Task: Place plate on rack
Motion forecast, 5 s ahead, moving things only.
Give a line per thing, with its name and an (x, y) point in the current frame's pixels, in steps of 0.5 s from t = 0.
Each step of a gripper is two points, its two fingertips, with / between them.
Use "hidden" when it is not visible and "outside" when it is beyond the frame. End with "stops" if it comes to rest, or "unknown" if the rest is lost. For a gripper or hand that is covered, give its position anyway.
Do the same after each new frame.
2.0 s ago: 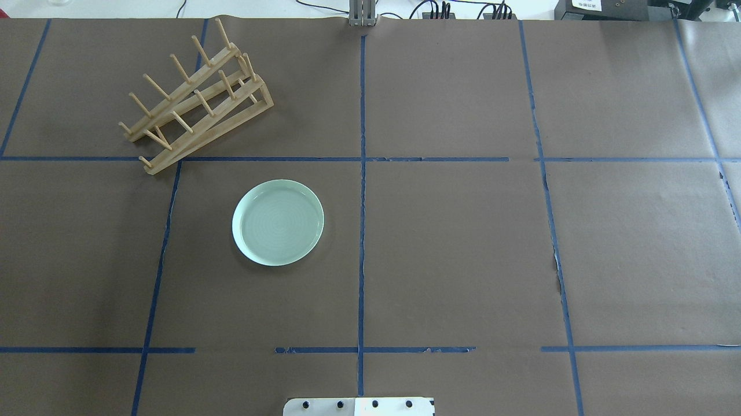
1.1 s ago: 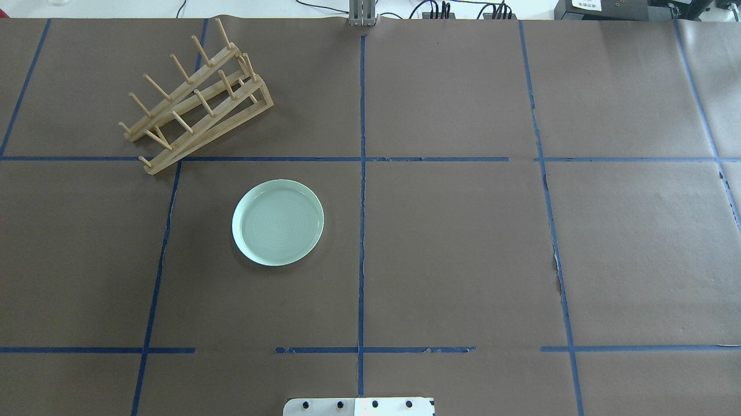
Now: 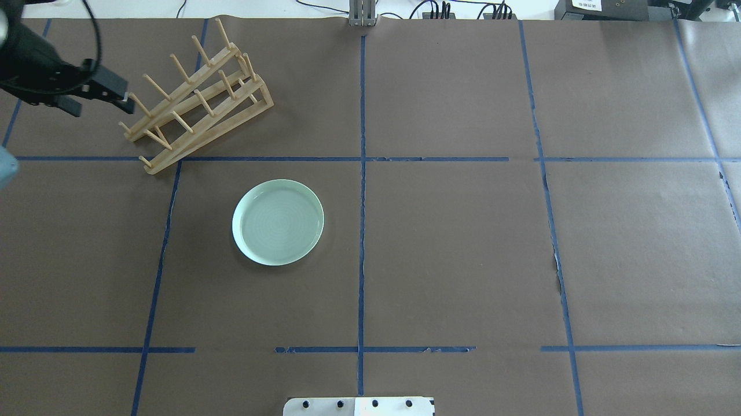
pale green plate: (278, 222) (278, 222) (278, 222) (278, 222) (278, 222) (277, 223) (272, 218) (233, 169) (183, 92) (183, 65) (198, 51)
robot's left gripper: (140, 124)/(191, 121) (242, 169)/(292, 165) (293, 211)/(337, 207) (297, 218)/(338, 215) (300, 222)/(337, 219) (313, 223)/(327, 222) (321, 218)/(323, 217) (286, 163)/(288, 163) (226, 52)/(228, 51) (206, 10)/(207, 9) outside

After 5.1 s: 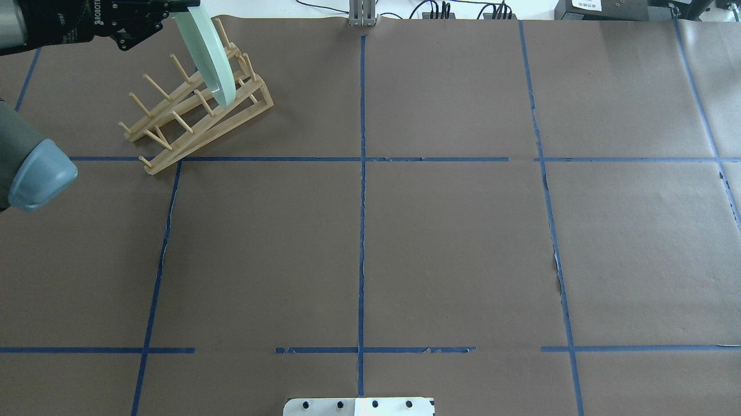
pale green plate: (204, 49) (199, 14) (202, 3) (204, 4) (206, 8) (211, 17) (216, 30) (221, 44) stops
robot's left gripper: outside outside outside outside outside outside outside (215, 8)/(215, 7) (213, 16)/(215, 9) (201, 31)/outside (174, 36)/(189, 7)

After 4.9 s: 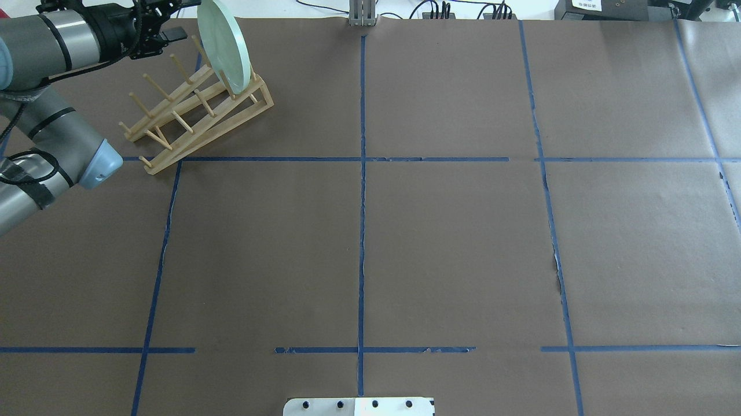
robot's left gripper: (185, 32)/(198, 1) (133, 48)/(154, 27) (40, 65)/(74, 61) outside/(10, 98) outside outside outside outside stops

